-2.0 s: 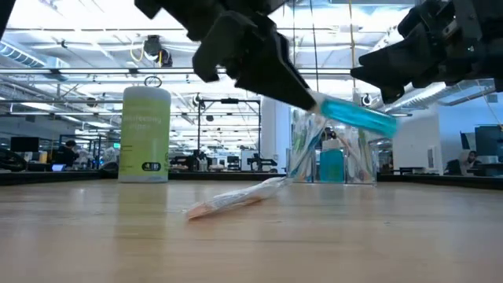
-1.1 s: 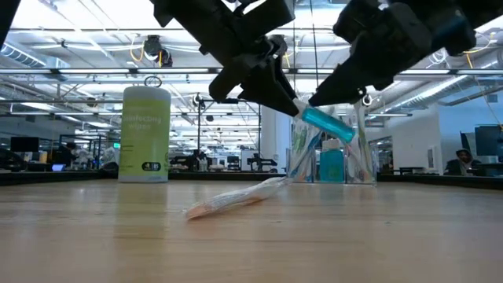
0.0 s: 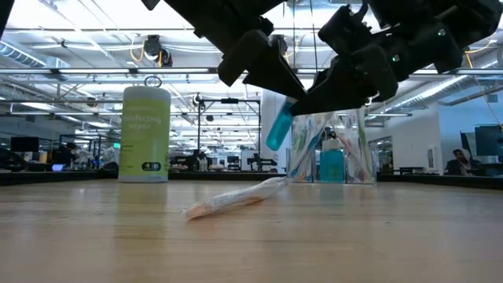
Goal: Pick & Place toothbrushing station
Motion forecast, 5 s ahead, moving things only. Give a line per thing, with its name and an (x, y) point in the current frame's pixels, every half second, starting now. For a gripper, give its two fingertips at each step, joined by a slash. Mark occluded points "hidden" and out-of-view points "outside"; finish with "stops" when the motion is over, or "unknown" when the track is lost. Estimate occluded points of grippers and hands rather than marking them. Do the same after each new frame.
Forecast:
small blue mouthwash bottle: (282, 121) (292, 113) (297, 105) (296, 98) (297, 99) (299, 101) (312, 103) (318, 110) (320, 122) (321, 141) (321, 161)
robot's left gripper: (301, 88)/(301, 92) (307, 79)/(308, 82) (310, 70)/(312, 74) (309, 58)/(312, 62) (306, 59)/(309, 63) (300, 57)/(307, 66) (282, 58)/(289, 71) (243, 33)/(250, 38) (220, 48)/(227, 54) (219, 53)/(226, 59) (219, 54)/(226, 59)
robot's right gripper: (292, 110)/(288, 111) (288, 93)/(284, 98) (290, 96)/(285, 98) (290, 94)/(285, 95) (289, 95)/(285, 95) (290, 100)/(287, 101) (292, 113)/(294, 110) (310, 111)/(320, 108) (310, 128)/(319, 126) (311, 133)/(320, 128) (307, 136)/(316, 132)

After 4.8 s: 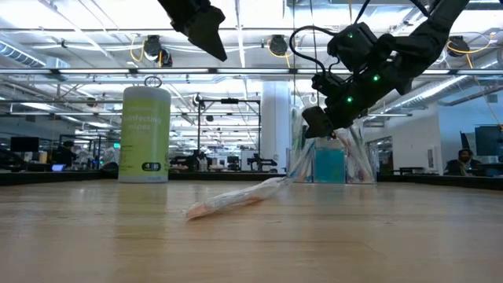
wrapped orange toothbrush: (237, 198) (237, 198) (237, 198) (235, 198) (230, 200) (227, 201) (225, 201) (225, 201) (217, 202) (209, 202) (201, 203)
robot's left gripper: (219, 53)/(226, 59) (217, 47)/(224, 51) (205, 39)/(210, 36) stops
robot's right gripper: (308, 136)/(318, 132) (305, 115)/(314, 112) (310, 77)/(313, 89) (292, 137)/(301, 156) (269, 171)/(282, 189) (257, 181)/(269, 189) (245, 163)/(248, 166) (221, 111)/(224, 115) (245, 143)/(233, 141) (242, 189)/(224, 177) (237, 198)/(231, 193)

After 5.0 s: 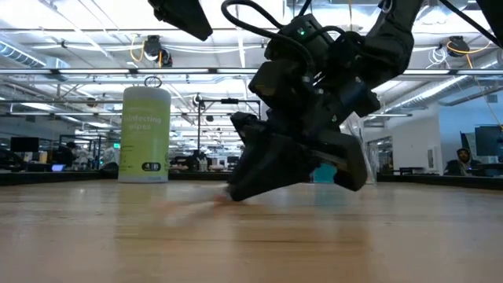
wrapped orange toothbrush: (201, 203) (241, 173) (319, 101) (355, 88) (358, 126) (358, 141) stops
robot's right gripper: (237, 198)/(231, 193) (282, 155)/(281, 155) (339, 70)/(339, 70) (367, 59)/(367, 59) (376, 92)/(376, 92) (356, 121)/(356, 120) (352, 122)/(348, 116) (361, 111)/(360, 103) (355, 115)/(355, 108) (355, 118)/(357, 102) (343, 107)/(349, 106)

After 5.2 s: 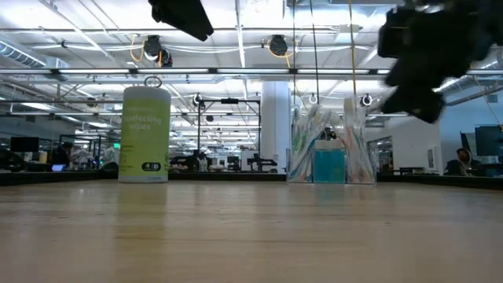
wrapped green toothbrush: hidden hidden hidden hidden hidden hidden (457, 138) (353, 100) (300, 102) (299, 131) (298, 139)
robot's left gripper: (207, 40)/(212, 35) (206, 40)/(213, 34) (211, 36)/(218, 29) (212, 51)/(218, 45) (212, 51)/(219, 45) (212, 51)/(219, 45) (223, 38)/(230, 31) stops
robot's right gripper: (375, 88)/(374, 109) (489, 120)/(493, 139) outside outside outside outside outside (322, 65)/(322, 65) (310, 70)/(310, 70) (303, 112)/(303, 112) (302, 119)/(304, 119)

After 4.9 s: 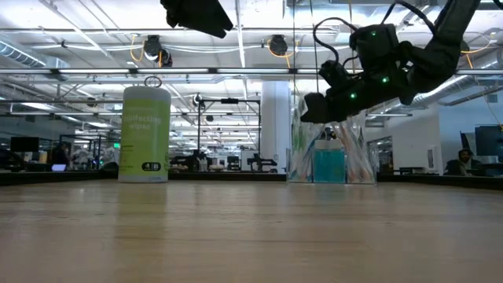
wrapped orange toothbrush: hidden hidden hidden hidden hidden hidden (467, 124) (415, 100) (346, 107) (360, 102) (356, 110)
robot's left gripper: (225, 36)/(231, 29) (220, 42)/(225, 37) (229, 51)/(234, 47) (234, 45)/(239, 39) (234, 45)/(239, 39) (234, 45)/(240, 39) (235, 44)/(240, 38) (236, 42)/(242, 35) stops
robot's right gripper: (302, 120)/(303, 120) (299, 88)/(306, 89) (331, 60)/(330, 71) (376, 79)/(373, 96) outside outside outside (364, 54)/(364, 55) (340, 76)/(340, 76) (357, 85)/(357, 85) (352, 76)/(352, 76)

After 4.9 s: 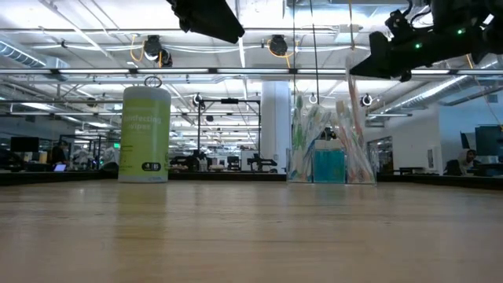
wrapped orange toothbrush: (355, 102) (360, 134) (362, 140) stops
robot's left gripper: (238, 41)/(243, 35) (238, 41)/(243, 35) (232, 33)/(237, 26) (199, 12)/(199, 2) outside outside (122, 9)/outside (122, 12)/(112, 4) (131, 36)/(122, 29) (131, 51)/(121, 45) (132, 55)/(121, 49)
robot's right gripper: (351, 74)/(351, 74) (362, 113)/(362, 113) (368, 124)/(369, 124) (391, 128)/(393, 129) (378, 82)/(377, 86) (381, 27)/(378, 31) (387, 47)/(387, 48) (388, 37)/(388, 37) (398, 36)/(397, 36) (396, 48)/(396, 48) (398, 78)/(398, 78)

